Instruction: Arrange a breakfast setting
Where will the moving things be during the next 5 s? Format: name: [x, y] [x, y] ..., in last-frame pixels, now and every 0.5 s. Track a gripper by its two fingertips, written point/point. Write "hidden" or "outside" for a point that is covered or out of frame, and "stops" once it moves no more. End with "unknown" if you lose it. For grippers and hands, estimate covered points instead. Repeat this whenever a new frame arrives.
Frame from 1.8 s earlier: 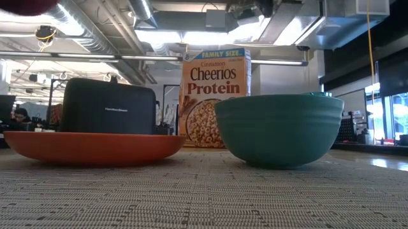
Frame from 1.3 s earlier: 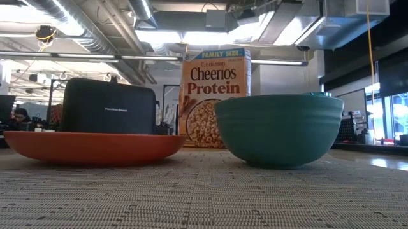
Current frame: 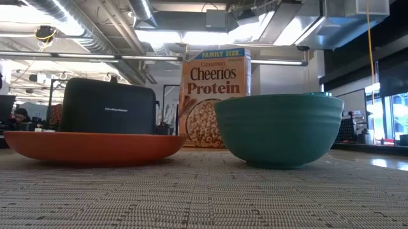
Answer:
red apple: hidden hidden hidden hidden hidden [173, 20] [155, 70] [147, 109] [149, 115] stops
robot's left gripper: outside outside outside outside outside [101, 24]/outside [97, 29]/[109, 6] [105, 29]/[116, 9] stops
robot's right gripper: outside outside outside outside outside outside [145, 41]/[145, 41] [140, 81]/[140, 81] [140, 86]/[141, 87] [137, 83]/[147, 93] [152, 42]/[162, 58]

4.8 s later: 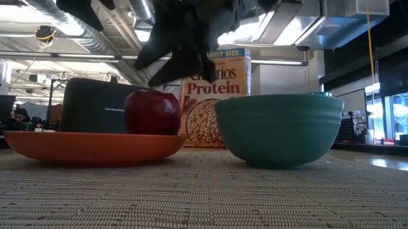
translucent teal drinking glass: [316, 120] [316, 120] [316, 120] [316, 120] [316, 120] [329, 110] [312, 72] [246, 36] [219, 31] [217, 38] [212, 47]
robot's left gripper: [103, 30]/[113, 10] [106, 29]/[119, 11] [140, 31]/[157, 9] [143, 51]/[167, 33] [149, 55]/[171, 41] [155, 60]/[173, 48] [205, 7]/outside [210, 20]/outside [212, 20]/outside [210, 11]/outside [189, 15]/outside
robot's right gripper: [138, 67]/[151, 84] [203, 34]/[209, 44] [277, 55]/[282, 58] [314, 91]/[322, 90] [321, 106]/[326, 106] [331, 100]/[331, 100] [328, 54]/[328, 54] [255, 30]/[255, 30] [232, 22]/[232, 22] [227, 29]/[227, 29] [227, 37]/[227, 37]

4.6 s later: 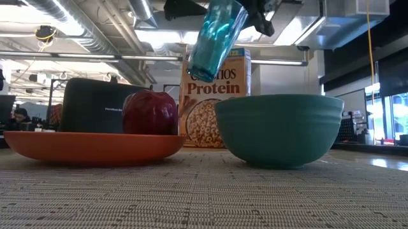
translucent teal drinking glass: [217, 40] [210, 49] [207, 54] [203, 61] [206, 66] [204, 68] [190, 83] [180, 102] [180, 108] stops
robot's left gripper: [208, 11]/outside [191, 20]/outside [191, 31]/[202, 18] [191, 37]/[201, 29] [198, 35]/[202, 29] [194, 39]/[195, 37] [169, 21]/[173, 15] [143, 16]/[148, 8] [141, 18]/[146, 10] [141, 18]/[146, 10] [146, 23]/[152, 15]
robot's right gripper: [228, 30]/[228, 30] [226, 38]/[226, 38] [221, 38]/[221, 38] [217, 44]/[217, 44] [213, 41]/[213, 41] [211, 40]/[211, 40] [201, 67]/[201, 67] [185, 78]/[185, 78] [193, 85]/[194, 85] [196, 54]/[206, 64] [261, 63]/[270, 69]

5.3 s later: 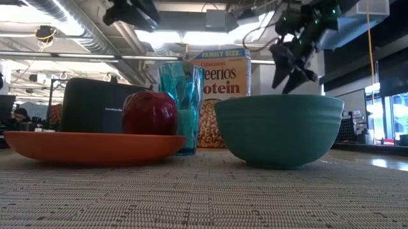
robot's left gripper: [153, 31]/[160, 23] [156, 38]/[164, 30] [156, 38]/[164, 30] [156, 38]/[164, 30] [156, 36]/[164, 28] [155, 36]/[164, 28] [161, 32]/[168, 23] [179, 10]/outside outside outside outside
robot's right gripper: [272, 87]/[281, 94] [276, 91]/[283, 99] [276, 96]/[280, 102] [277, 100]/[282, 105] [278, 105]/[281, 108] [278, 105]/[279, 106] [279, 87]/[280, 88] [280, 30]/[280, 31] outside outside outside

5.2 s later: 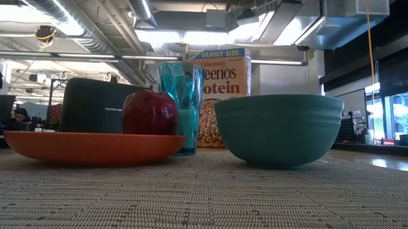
spoon with grey handle: hidden hidden hidden hidden hidden hidden hidden [236, 27] [278, 23] [324, 79] [356, 117]
robot's left gripper: outside outside outside outside outside outside [203, 5]/[203, 3] [191, 7]/outside outside outside outside
robot's right gripper: outside outside outside outside outside outside outside [220, 27]/[220, 28] [257, 25]/[257, 25] [298, 87]/[299, 87] [330, 112]/[330, 113]

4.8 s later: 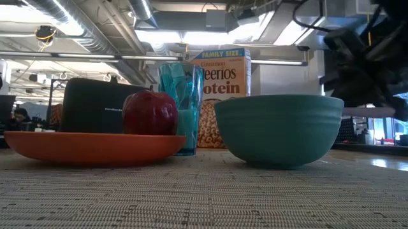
spoon with grey handle: [352, 112] [360, 127] [355, 154] [346, 163] stops
robot's left gripper: outside outside outside outside outside outside outside outside [128, 12]/[128, 12] [109, 20]/[109, 20] [99, 23]/[99, 23]
robot's right gripper: [321, 110]/[322, 111] [338, 134]/[339, 135] [328, 152]/[331, 154] [324, 147]/[334, 158] [332, 128]/[342, 137] [302, 23]/[304, 31] outside outside outside [339, 9]/[339, 9] [328, 46]/[328, 46]

